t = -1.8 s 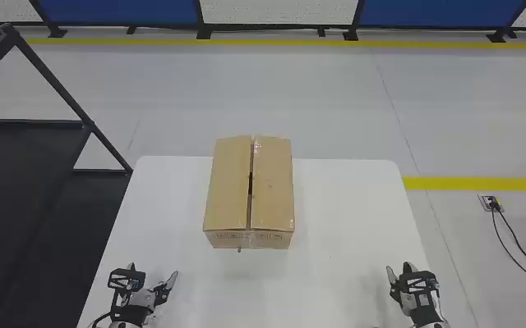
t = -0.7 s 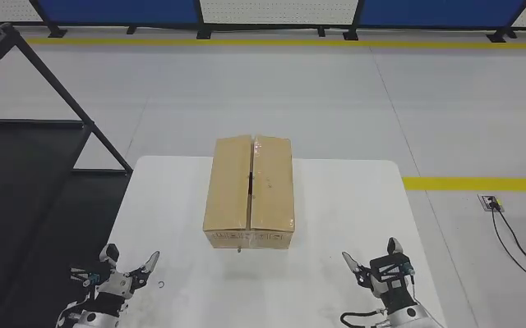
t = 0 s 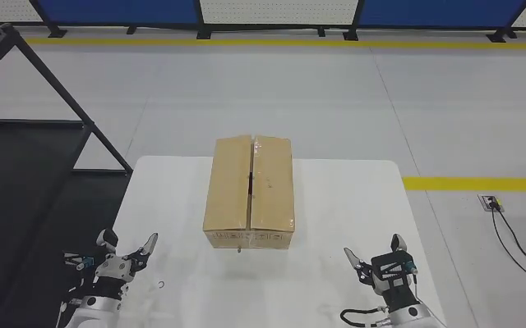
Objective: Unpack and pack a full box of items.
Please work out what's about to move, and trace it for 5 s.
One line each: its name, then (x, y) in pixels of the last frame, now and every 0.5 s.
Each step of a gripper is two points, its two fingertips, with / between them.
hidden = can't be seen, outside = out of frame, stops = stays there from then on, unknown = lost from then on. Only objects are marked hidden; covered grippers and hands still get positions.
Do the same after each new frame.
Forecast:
robot's left gripper: (105, 231)/(158, 235) (104, 234)/(156, 237) (108, 230)/(161, 235) (105, 232)/(158, 235) (127, 206)/(176, 215) (140, 204)/(188, 218) (159, 210)/(203, 229) (174, 213)/(216, 238) (149, 209)/(195, 226) (153, 204)/(198, 218) (165, 203)/(209, 219)
robot's right gripper: (341, 252)/(397, 236) (341, 252)/(397, 236) (341, 252)/(397, 236) (339, 252)/(394, 236) (320, 227)/(374, 217) (316, 226)/(369, 216) (316, 227)/(369, 217) (318, 232)/(371, 219) (316, 233)/(369, 219) (299, 247)/(352, 223) (282, 252)/(333, 221)

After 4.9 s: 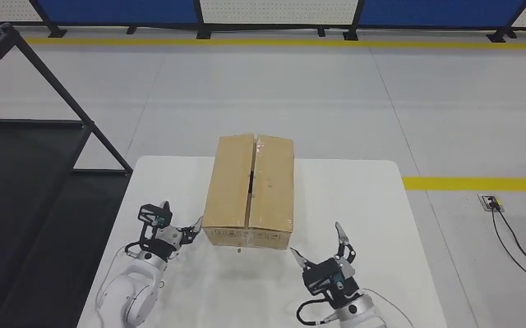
brown cardboard box: (251, 193) (254, 194) (256, 194) (256, 194) (257, 194) (257, 194) (259, 197) (260, 201) (262, 204) stops
robot's left gripper: (163, 203)/(207, 219) (174, 205)/(217, 225) (176, 209)/(219, 228) (163, 208)/(209, 221) (161, 208)/(206, 221) (162, 208)/(207, 222) (162, 208)/(208, 222) (156, 205)/(202, 217) (138, 204)/(186, 210) (134, 205)/(182, 211) (130, 205)/(178, 211)
robot's right gripper: (288, 251)/(340, 222) (274, 248)/(317, 219) (272, 243)/(309, 215) (270, 237)/(301, 210) (270, 229)/(300, 203) (274, 216)/(286, 205) (281, 209)/(281, 209) (289, 213)/(289, 213) (293, 218)/(294, 218) stops

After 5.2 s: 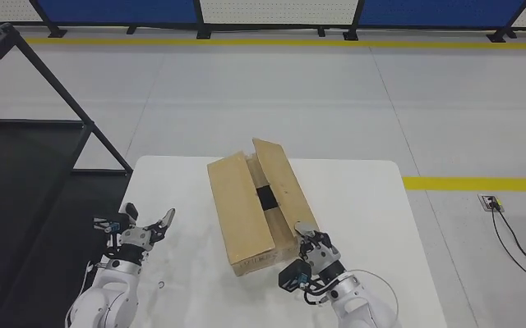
brown cardboard box: (261, 209) (270, 215) (271, 220) (264, 224) (260, 227) (259, 229) (258, 235) stops
robot's left gripper: (127, 205)/(176, 211) (125, 205)/(174, 210) (128, 204)/(176, 209) (126, 204)/(173, 209) (132, 205)/(179, 213) (128, 202)/(174, 207) (126, 196)/(173, 201) (133, 195)/(179, 201) (137, 189)/(182, 197) (153, 187)/(196, 200) (154, 189)/(197, 201)
robot's right gripper: (295, 223)/(295, 223) (308, 227)/(308, 227) (309, 236)/(309, 235) (303, 239)/(304, 239) (299, 241)/(300, 241) (299, 241)/(299, 240) (305, 250)/(305, 249) (306, 268)/(329, 239) (326, 292)/(363, 250) (325, 292)/(359, 251) (319, 280)/(352, 240)

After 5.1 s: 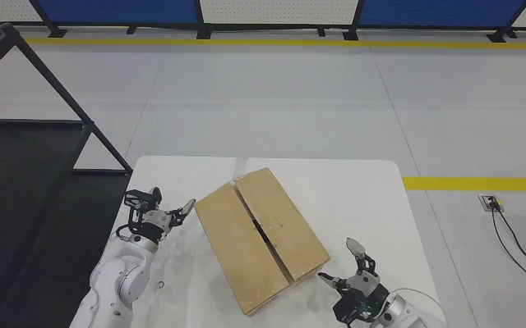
brown cardboard box: (260, 239) (258, 237) (255, 233) (254, 229) (254, 228) (254, 228) (254, 228) (254, 228) stops
robot's left gripper: (154, 189)/(196, 201) (150, 191)/(192, 202) (149, 191)/(191, 202) (148, 192)/(191, 204) (154, 195)/(196, 210) (149, 194)/(191, 207) (148, 183)/(190, 196) (157, 184)/(196, 203) (158, 191)/(197, 210) (158, 193)/(197, 211) (161, 194)/(200, 213)
robot's right gripper: (318, 277)/(350, 238) (315, 268)/(351, 231) (312, 258)/(349, 222) (312, 250)/(351, 215) (324, 262)/(363, 227) (322, 280)/(357, 241) (314, 276)/(352, 239) (311, 265)/(353, 231) (306, 252)/(349, 219) (314, 239)/(360, 210) (321, 287)/(366, 248)

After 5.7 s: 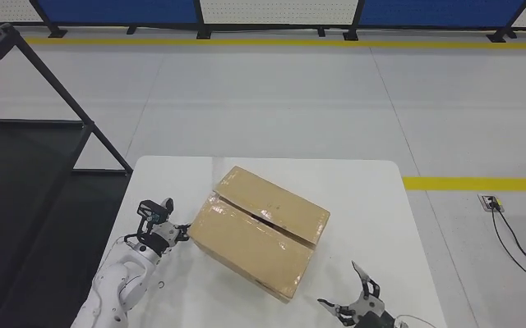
brown cardboard box: (260, 232) (262, 234) (265, 235) (267, 237) (268, 235) (269, 231) (270, 226) (272, 222) stops
robot's left gripper: (168, 199)/(205, 220) (178, 205)/(215, 226) (178, 206)/(215, 227) (179, 207)/(216, 228) (181, 208)/(218, 230) (181, 208)/(218, 230) (182, 207)/(220, 229) (184, 205)/(222, 227) (185, 204)/(223, 226) (147, 195)/(191, 214) (165, 178)/(200, 205)
robot's right gripper: (317, 304)/(355, 260) (308, 311)/(346, 267) (303, 305)/(339, 263) (309, 316)/(344, 271) (302, 307)/(338, 265) (304, 290)/(343, 251) (304, 280)/(344, 243) (305, 271)/(345, 236) (312, 264)/(353, 231) (340, 273)/(390, 240) (351, 276)/(405, 247)

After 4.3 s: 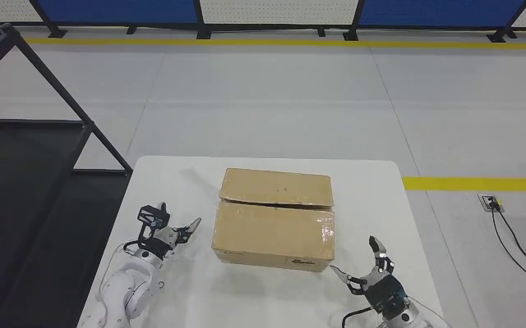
robot's left gripper: (160, 203)/(202, 220) (153, 180)/(193, 204) (165, 180)/(200, 207) (180, 172)/(209, 202) (172, 164)/(207, 188) (150, 169)/(191, 185) (127, 185)/(172, 193) (109, 198)/(156, 202) (94, 211)/(143, 212) (72, 230)/(125, 226) (41, 244)/(100, 235)
robot's right gripper: (328, 269)/(374, 236) (349, 276)/(402, 245) (350, 278)/(405, 249) stops

